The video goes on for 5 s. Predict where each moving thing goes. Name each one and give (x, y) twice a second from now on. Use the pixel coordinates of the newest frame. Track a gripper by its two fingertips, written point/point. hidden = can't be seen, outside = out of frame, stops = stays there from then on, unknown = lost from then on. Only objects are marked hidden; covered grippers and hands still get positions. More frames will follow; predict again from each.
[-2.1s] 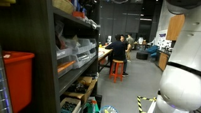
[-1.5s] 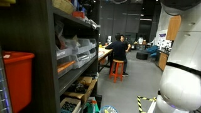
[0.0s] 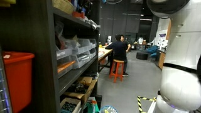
small red box: (79, 15) (79, 15) (79, 15) (80, 14) (87, 11) (94, 8) (100, 16) (105, 25) (106, 32) (107, 37) (103, 38)
gripper: (86, 16)/(80, 13) (84, 16)/(79, 13) (82, 17)/(79, 16) (83, 16)/(80, 15) (88, 12)/(85, 11) (96, 11)/(94, 11) (103, 20)/(100, 20) (107, 26)/(104, 27) (110, 34)/(107, 35) (109, 39)/(107, 40) (106, 38)/(103, 40)

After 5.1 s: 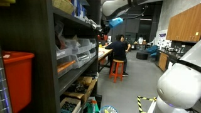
small red box: (102, 38) (98, 37) (94, 36) (93, 36) (95, 37) (96, 38) (94, 38) (91, 38) (89, 39) hidden hidden
gripper: (105, 38)/(102, 40) (100, 37)/(98, 39) (96, 37)/(93, 38) (95, 36)/(92, 38) (97, 38)/(94, 39) (98, 38)/(95, 39) (96, 38)/(92, 39) (94, 37)/(90, 39) (91, 39)/(88, 41) (90, 39)/(87, 40) (89, 37)/(85, 39)

